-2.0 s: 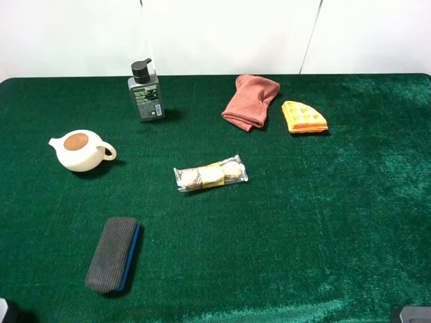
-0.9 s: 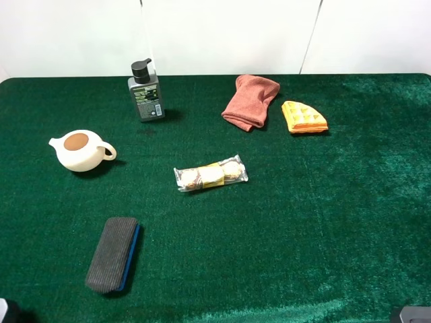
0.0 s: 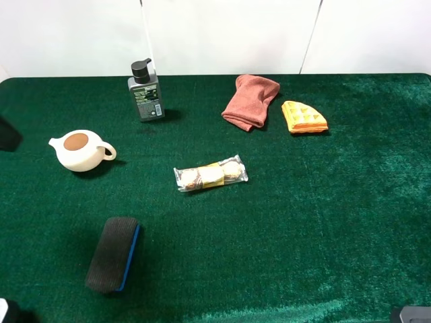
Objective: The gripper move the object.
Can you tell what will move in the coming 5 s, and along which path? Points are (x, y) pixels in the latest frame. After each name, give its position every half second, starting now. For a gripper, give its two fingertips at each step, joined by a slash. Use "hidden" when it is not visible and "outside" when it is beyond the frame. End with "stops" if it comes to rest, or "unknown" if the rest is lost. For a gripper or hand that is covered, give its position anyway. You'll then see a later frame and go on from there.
cream teapot: (82, 151) (82, 151) (82, 151) (82, 151) (82, 151) (81, 154) (81, 155) (82, 154) (74, 137) (67, 118) (72, 99)
black robot gripper: (15, 149)/(21, 140) (67, 154)/(73, 146) (97, 167)/(102, 160) (108, 174)/(110, 156) (108, 182)/(98, 146) (94, 181)/(89, 145) (92, 179)/(86, 147) (92, 179)/(86, 147) (89, 164)/(81, 132) (86, 144)/(76, 111) (96, 121)/(83, 90)

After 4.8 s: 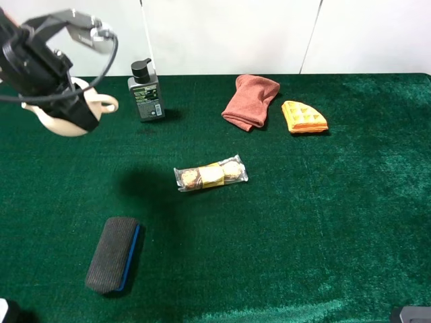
cream teapot: (69, 107) (77, 82) (148, 91) (219, 119) (244, 170) (245, 200) (243, 205) stops
black robot gripper: (92, 130)/(79, 98) (105, 102)/(92, 73) (172, 115)/(159, 84) (237, 143)/(230, 112) (260, 197)/(249, 163) (258, 225)/(249, 191) (256, 231)/(246, 196) (266, 246)/(237, 187) (277, 236)/(245, 178) (282, 219)/(249, 170) (271, 184)/(237, 138)

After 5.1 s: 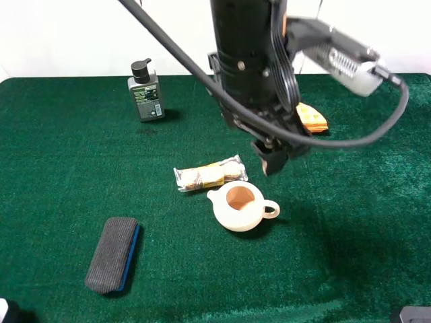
black robot gripper: (267, 174)/(232, 128) (255, 120)/(212, 69) (214, 81)/(166, 32) (142, 89)/(103, 47) outside outside outside outside outside outside outside

